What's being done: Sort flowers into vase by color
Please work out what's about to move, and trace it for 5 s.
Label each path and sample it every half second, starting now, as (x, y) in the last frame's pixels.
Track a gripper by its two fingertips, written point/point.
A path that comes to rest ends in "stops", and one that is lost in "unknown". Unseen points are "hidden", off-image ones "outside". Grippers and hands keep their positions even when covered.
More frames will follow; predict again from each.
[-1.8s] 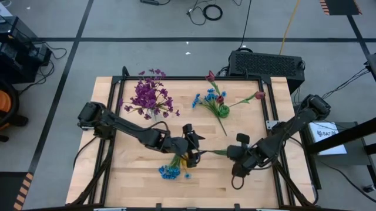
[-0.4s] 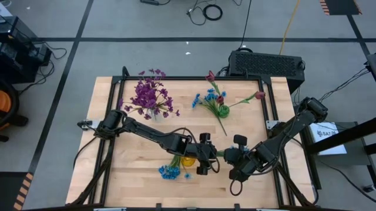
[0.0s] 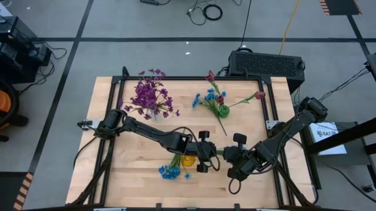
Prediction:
blue flower bunch: (231, 152) (230, 150) (216, 140) (233, 163) (231, 175) (205, 154) (213, 157) (211, 166) (208, 164) (194, 161) (184, 154)
robot's left gripper: (215, 150)/(215, 155) (211, 149)/(211, 150) (197, 142)/(197, 143) (208, 155)/(208, 156) (215, 173)/(215, 174) (194, 155)/(194, 156) (201, 158)/(201, 159) (200, 163)/(200, 164) (201, 162)/(200, 164) (197, 157)/(195, 167) (195, 150)/(195, 164)
robot's right gripper: (226, 154)/(226, 154) (227, 153)/(228, 148) (238, 155)/(239, 149) (222, 153)/(224, 147) (203, 163)/(203, 156) (200, 159)/(199, 152) (190, 166)/(188, 155) (186, 166)/(184, 157) (185, 162)/(185, 161) (192, 158)/(192, 158) (196, 155)/(196, 155)

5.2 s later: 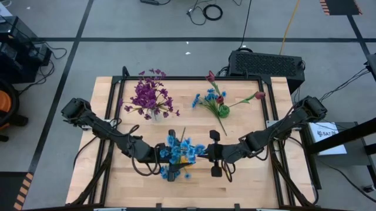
blue flower bunch: (182, 151) (181, 152) (179, 149) (173, 146) (170, 144) (173, 143) (177, 142) (179, 137) stops
robot's left gripper: (196, 148)/(196, 162) (195, 148)/(196, 159) (193, 148)/(193, 151) (188, 148)/(188, 149) (181, 150)/(181, 151) (181, 145)/(181, 146) (184, 142)/(185, 148) (177, 140)/(181, 154) (167, 154)/(169, 168) (166, 160)/(168, 174) (167, 161)/(170, 175)
robot's right gripper: (197, 155)/(197, 154) (199, 154)/(199, 154) (199, 155)/(199, 154) (201, 157)/(201, 150) (215, 158)/(216, 150) (215, 156)/(216, 148) (217, 150)/(219, 143) (219, 148)/(221, 141) (223, 143)/(226, 137) (222, 129)/(227, 125) (222, 131)/(225, 127)

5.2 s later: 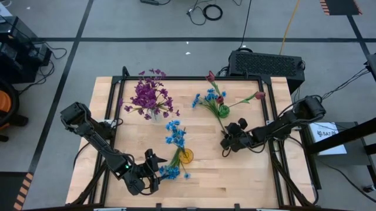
blue flower bunch: (210, 104) (204, 111) (199, 120) (199, 136) (199, 136) (201, 133) (202, 131) (212, 131) (219, 141) (223, 153) (209, 171)
robot's left gripper: (168, 161)/(170, 175) (168, 161)/(170, 175) (167, 161)/(170, 175) (167, 162)/(170, 176) (167, 162)/(170, 176) (167, 162)/(170, 176) (167, 162)/(170, 176) (165, 167)/(165, 183) (175, 165)/(173, 185) (196, 158)/(195, 178) (204, 158)/(206, 176)
robot's right gripper: (222, 130)/(225, 127) (222, 130)/(222, 130) (220, 142)/(220, 142) (224, 155)/(226, 153) (212, 150)/(216, 144) (209, 147)/(212, 142) (215, 143)/(216, 143) (227, 138)/(227, 138) (223, 148)/(223, 148) (213, 155)/(213, 155) (200, 172)/(200, 171)

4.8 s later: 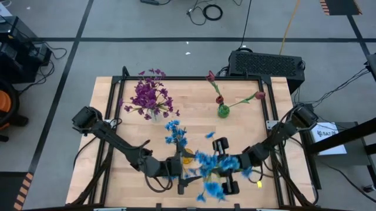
blue flower bunch: (216, 169) (199, 175) (198, 176) (200, 167) (206, 161) (211, 159) (212, 157) (222, 159) (220, 155) (211, 147) (205, 144)
robot's left gripper: (203, 157)/(204, 176) (206, 164)/(206, 181) (206, 168)/(206, 174) (199, 170)/(199, 171) (194, 166)/(194, 167) (192, 169)/(192, 170) (191, 169)/(191, 169) (190, 169)/(190, 174) (175, 181)/(173, 190) (168, 183)/(167, 191) (169, 167)/(170, 174)
robot's right gripper: (207, 167)/(207, 166) (196, 170)/(196, 169) (196, 171)/(196, 170) (201, 175)/(200, 169) (199, 171)/(197, 156) (196, 168)/(196, 152) (196, 161)/(196, 159) (203, 163)/(203, 163) (206, 157)/(206, 157) (196, 146)/(196, 145) (193, 145)/(193, 145)

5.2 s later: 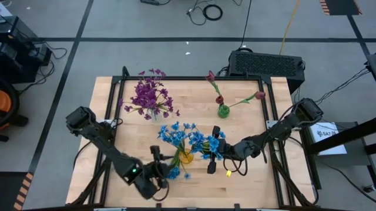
blue flower bunch: (174, 165) (174, 165) (174, 165) (174, 165) (174, 165) (174, 165) (174, 166) (175, 166) (175, 168) (175, 172) (175, 176)
robot's left gripper: (174, 158)/(175, 165) (179, 143)/(180, 150) (180, 139)/(182, 146) (178, 144)/(180, 151) (169, 151)/(171, 158) (168, 154)/(169, 161) (165, 163)/(166, 170) (166, 165)/(167, 171) (164, 166)/(164, 173) (167, 180)/(166, 188) (168, 169)/(165, 175)
robot's right gripper: (193, 146)/(193, 145) (193, 146)/(193, 145) (191, 146)/(191, 146) (190, 147)/(190, 145) (190, 152)/(192, 144) (195, 155)/(198, 140) (201, 158)/(203, 141) (202, 161)/(204, 143) (217, 166)/(215, 147) (222, 169)/(218, 148) (222, 169)/(218, 149)

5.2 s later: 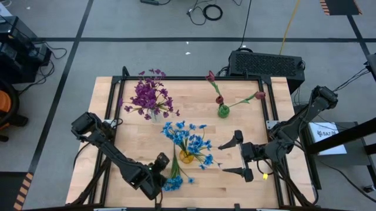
blue flower bunch: (175, 177) (174, 178) (175, 177) (177, 178) (177, 184) (177, 187) (172, 190) (168, 192) (170, 191) (169, 185) (181, 170)
robot's left gripper: (167, 163)/(163, 168) (177, 164)/(172, 167) (176, 164)/(171, 166) (174, 166)/(173, 166) (173, 173)/(172, 174) (178, 181)/(178, 182) (181, 184)/(181, 184) (182, 193)/(182, 194) (184, 190)/(183, 191) (185, 185)/(184, 190) (184, 166)/(184, 185)
robot's right gripper: (223, 170)/(219, 149) (223, 170)/(219, 150) (223, 170)/(219, 150) (223, 170)/(219, 150) (223, 170)/(219, 149) (221, 169)/(219, 146) (206, 180)/(204, 157) (188, 191)/(186, 168) (186, 185)/(185, 175) (187, 179)/(187, 179) (194, 172)/(194, 172)

